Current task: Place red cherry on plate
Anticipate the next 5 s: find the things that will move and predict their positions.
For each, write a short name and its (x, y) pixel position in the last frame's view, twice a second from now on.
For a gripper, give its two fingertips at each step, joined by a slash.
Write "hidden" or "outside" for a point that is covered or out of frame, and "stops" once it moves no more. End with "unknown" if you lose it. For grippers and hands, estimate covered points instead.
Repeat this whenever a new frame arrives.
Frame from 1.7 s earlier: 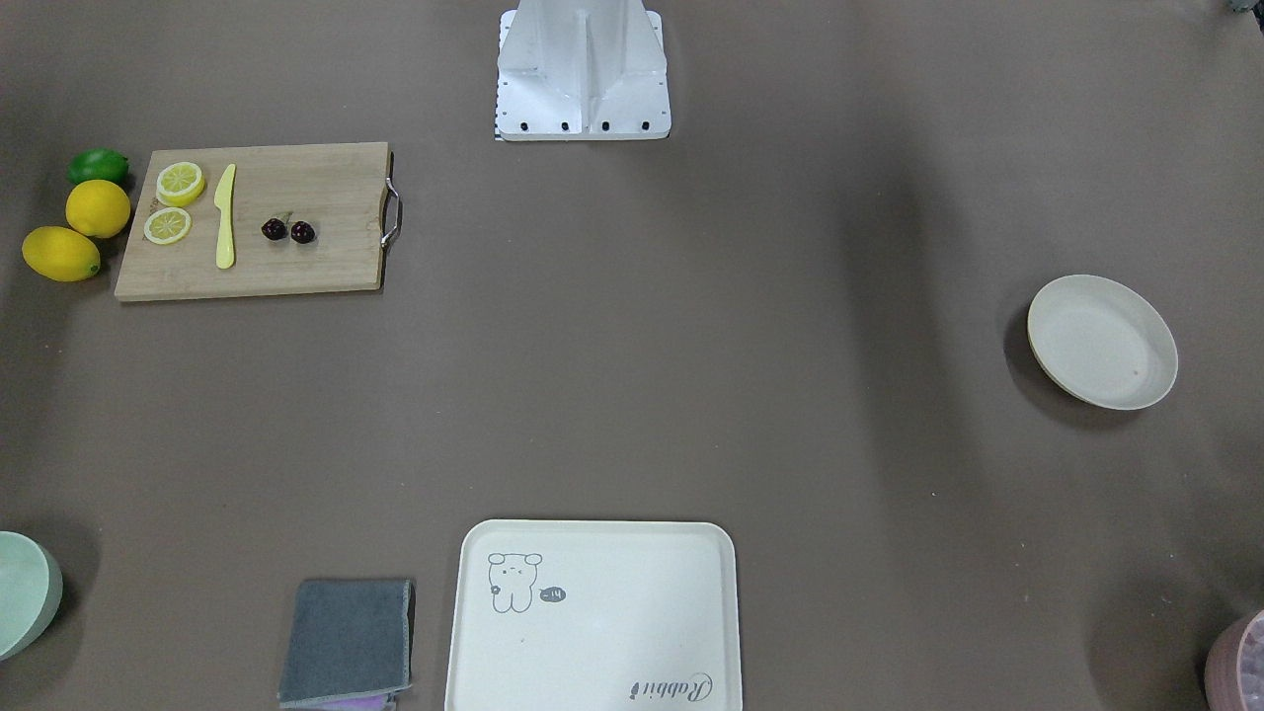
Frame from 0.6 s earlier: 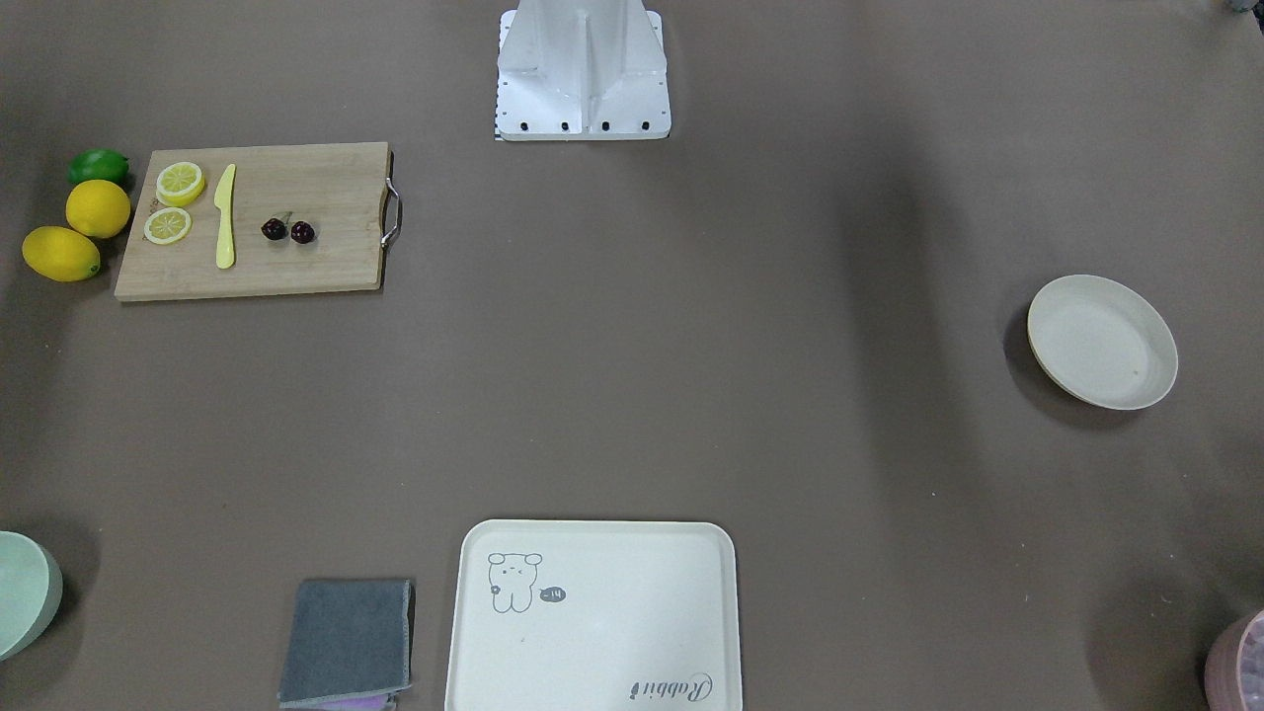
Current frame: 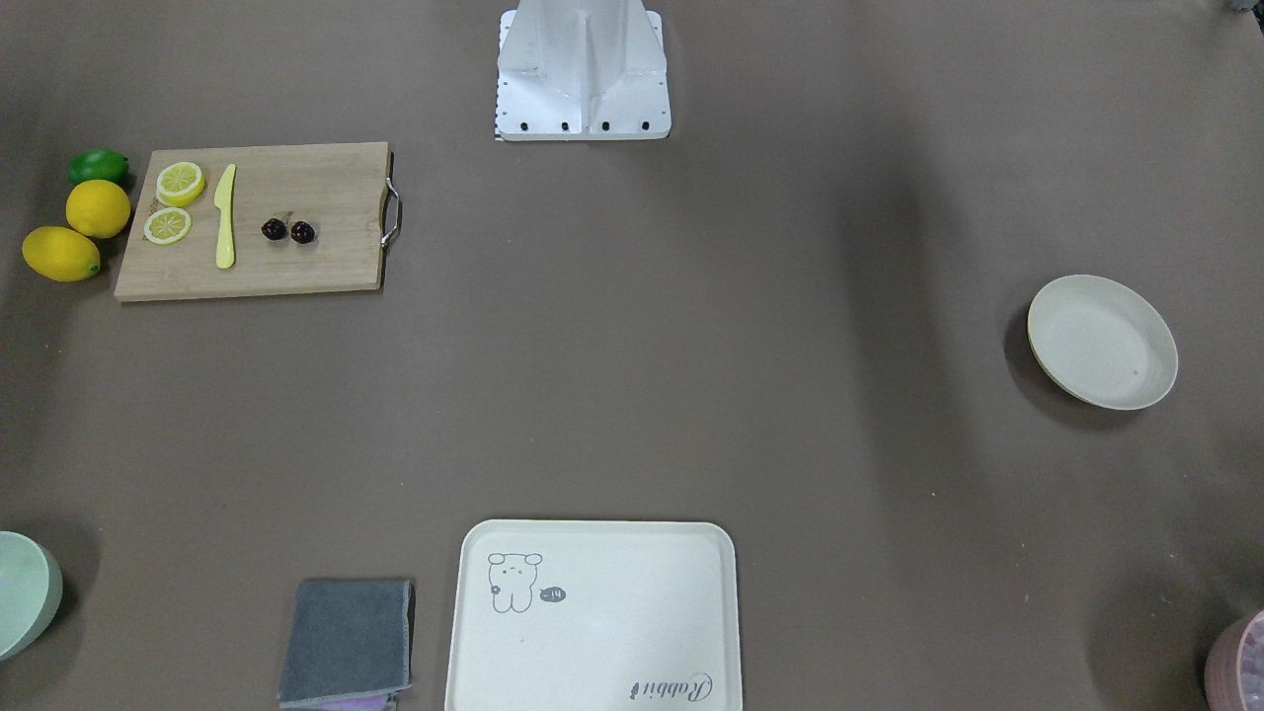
robot's left gripper: outside outside outside outside outside outside/(1240, 321) (1234, 339)/(1173, 332) (1197, 341)/(1139, 333) (1181, 338)/(1125, 330) (1160, 333)/(1125, 327) (1145, 329)/(1132, 327)

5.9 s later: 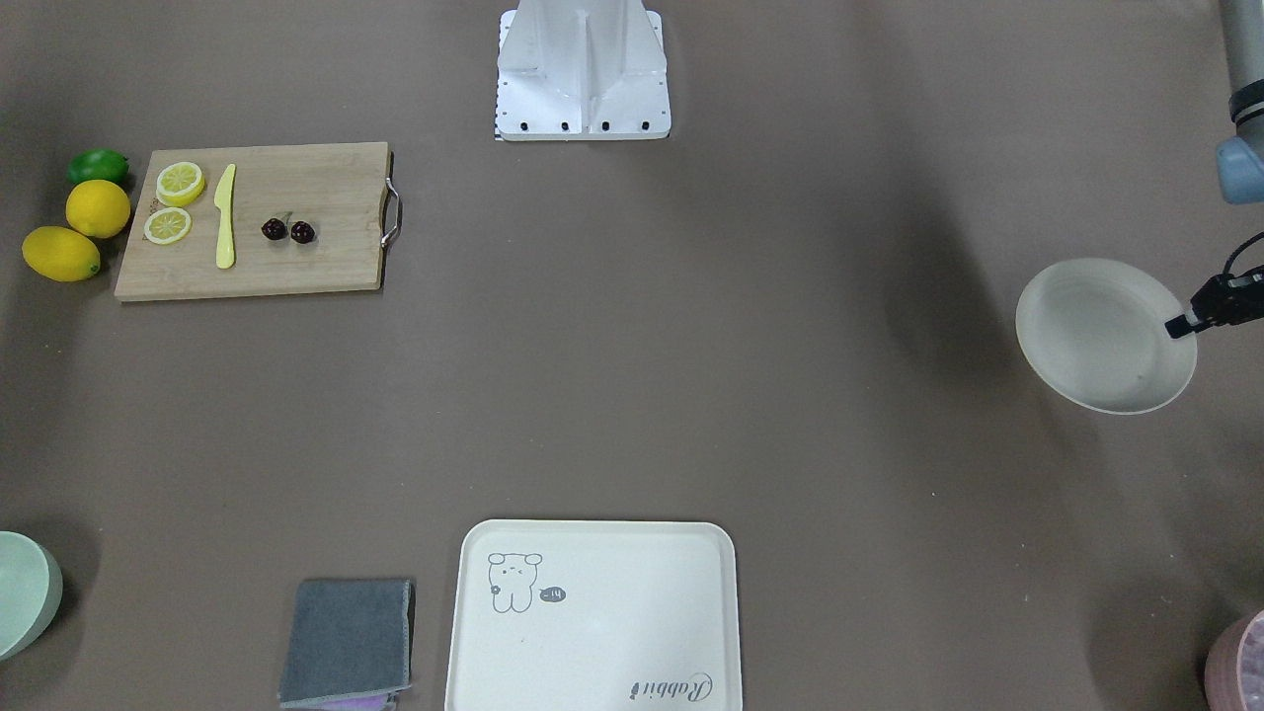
round cream plate: (1106, 336) (962, 336) (819, 336) (675, 336) (633, 329) (602, 322) (591, 320) stops
robot's left gripper: (1169, 334)/(1166, 333) (1106, 339)/(1104, 339) (906, 347)/(904, 348) (750, 317)/(746, 318) (656, 288)/(653, 289) (655, 294)/(652, 295) (688, 303)/(647, 312) (710, 313)/(653, 321) (718, 319)/(660, 327) stops
robot's right gripper: outside outside (34, 262)/outside (203, 243)/(127, 280) (284, 238)/(212, 274) (343, 225)/(277, 260) (364, 226)/(298, 258) (335, 218)/(273, 255) (317, 210)/(258, 249) (323, 216)/(270, 250) (326, 218)/(278, 248)

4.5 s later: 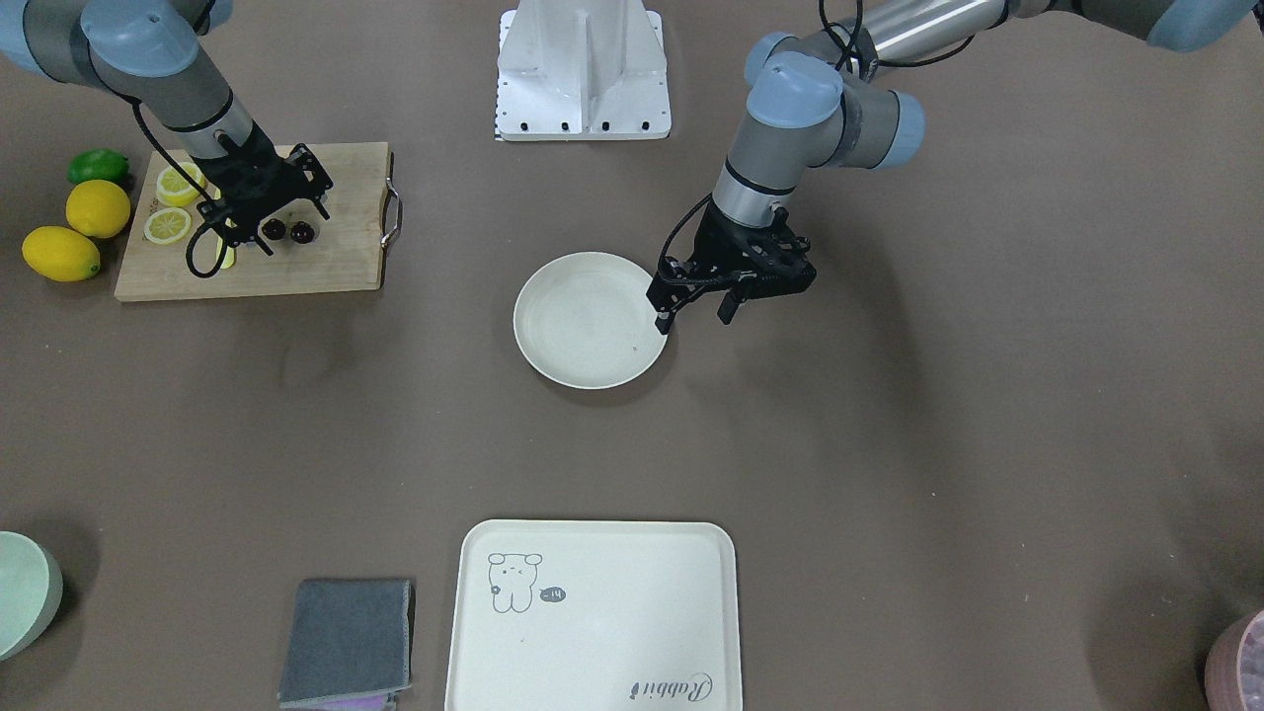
pair of dark red cherries: (288, 229) (288, 229) hidden hidden hidden hidden hidden hidden (587, 308) stops
robot's left gripper: (720, 321)/(662, 330) (720, 321)/(663, 330) (722, 323)/(664, 332) (735, 336)/(673, 340) (811, 387)/(741, 383) (855, 402)/(784, 401) (888, 412)/(816, 412) (927, 425)/(852, 424) (1023, 421)/(944, 414) outside/(1191, 373) outside
robot's right gripper: (323, 216)/(270, 250) (327, 219)/(278, 248) (320, 231)/(303, 241) (347, 235)/(329, 246) (452, 236)/(432, 246) (569, 267)/(549, 274) (599, 301)/(580, 308) (620, 298)/(582, 308) (599, 278)/(522, 288) (320, 293)/(225, 306) outside

